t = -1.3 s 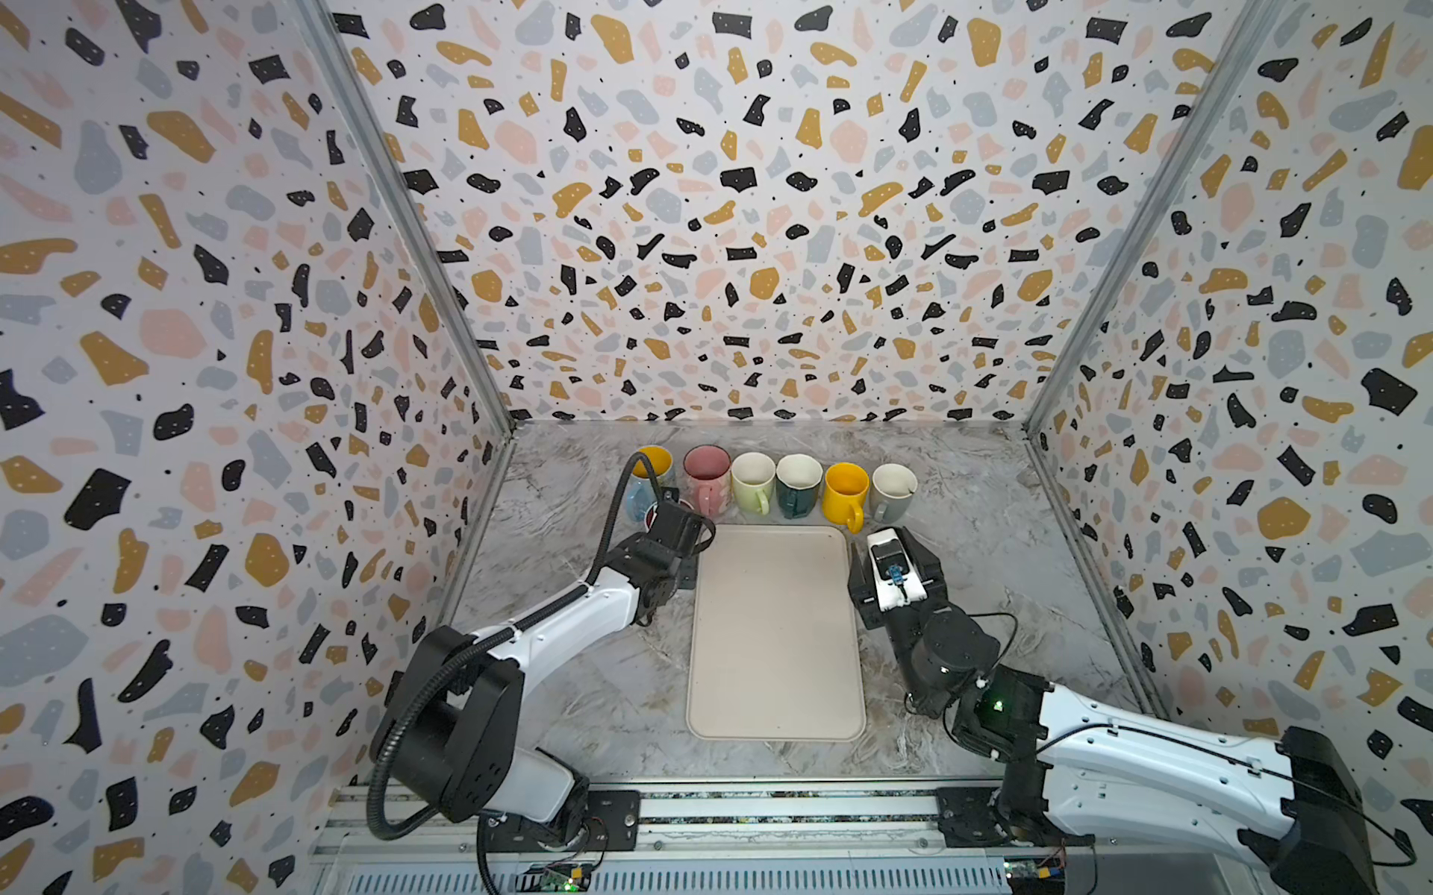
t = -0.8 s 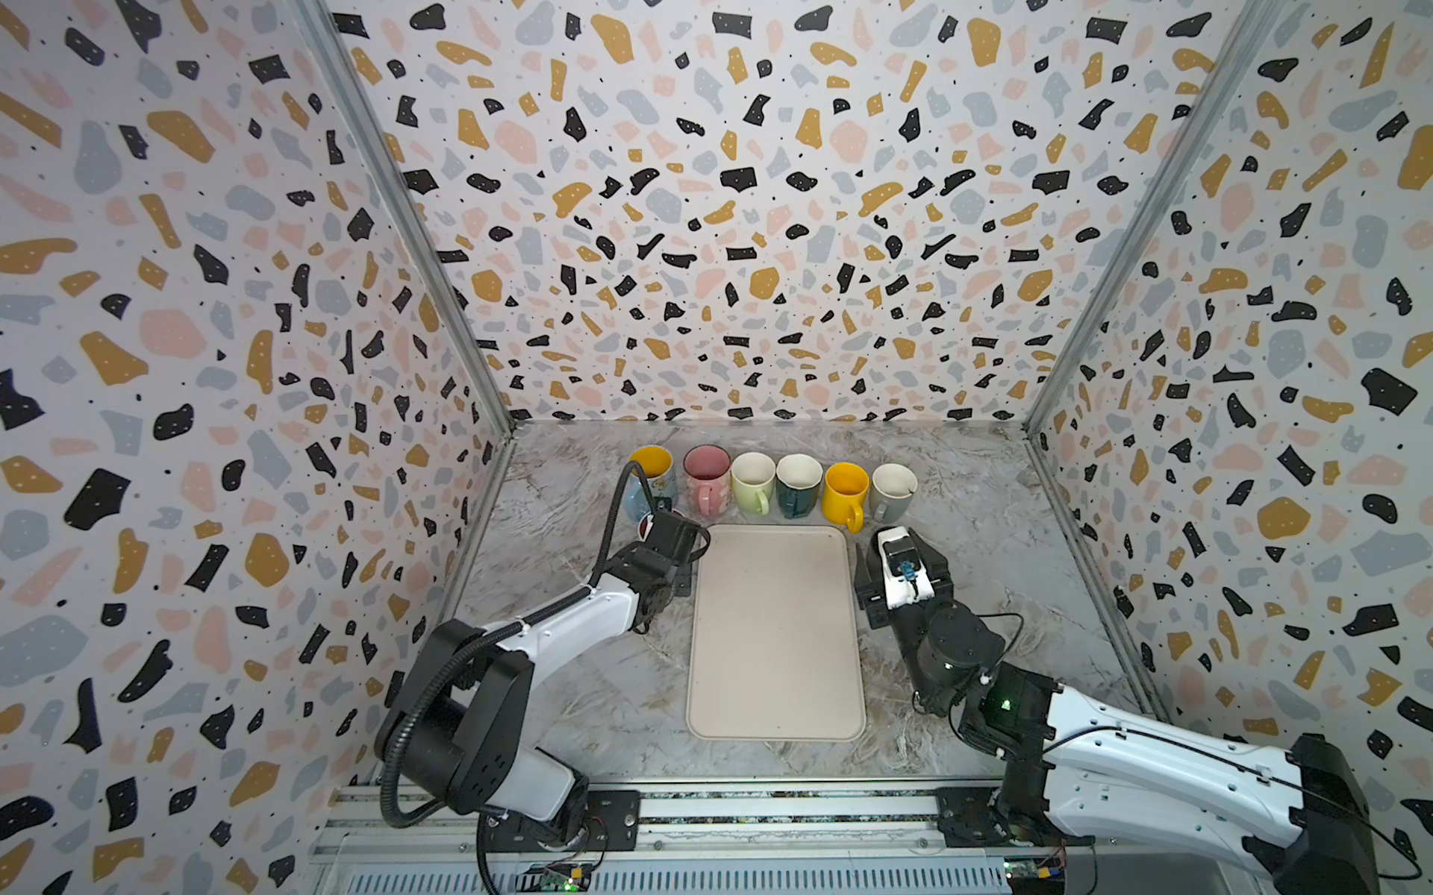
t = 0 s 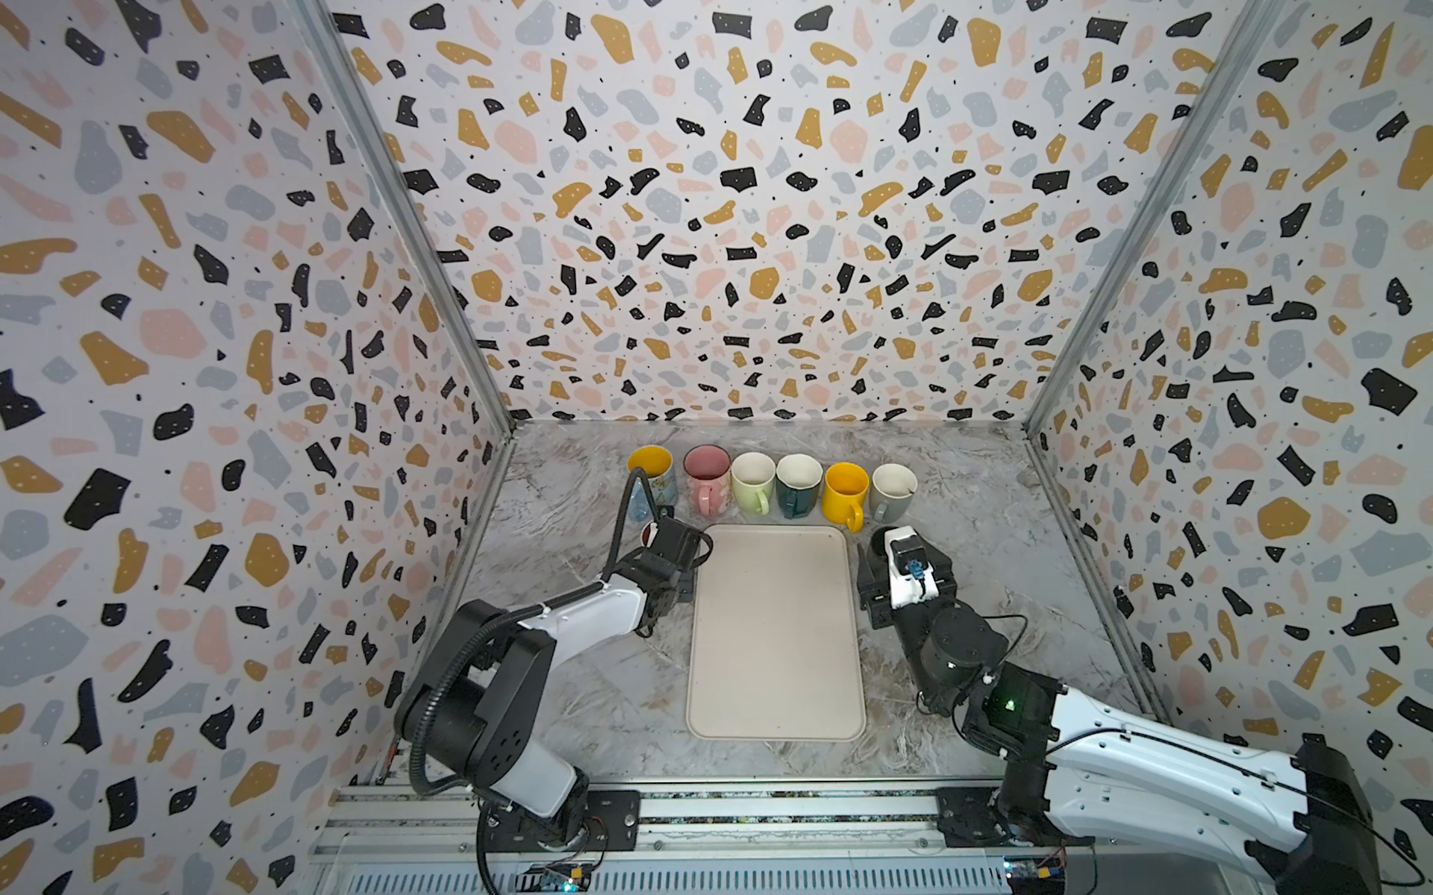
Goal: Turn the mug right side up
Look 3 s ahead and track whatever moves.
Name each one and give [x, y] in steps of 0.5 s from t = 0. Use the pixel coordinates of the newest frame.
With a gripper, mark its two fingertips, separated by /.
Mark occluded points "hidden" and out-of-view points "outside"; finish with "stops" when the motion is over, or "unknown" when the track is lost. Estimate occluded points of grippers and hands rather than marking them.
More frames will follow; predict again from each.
robot's left gripper: [660, 569]/[666, 569] [654, 571]/[676, 570] [630, 541]/[661, 537] [525, 589]/[574, 563] [518, 598]/[570, 574] [528, 587]/[579, 569] [521, 569]/[579, 547]
robot's right gripper: [861, 546]/[910, 533] [860, 547]/[911, 534] [881, 529]/[949, 518] [964, 532]/[1028, 540] [945, 558]/[1003, 561] [934, 560]/[990, 559] [935, 552]/[991, 552]

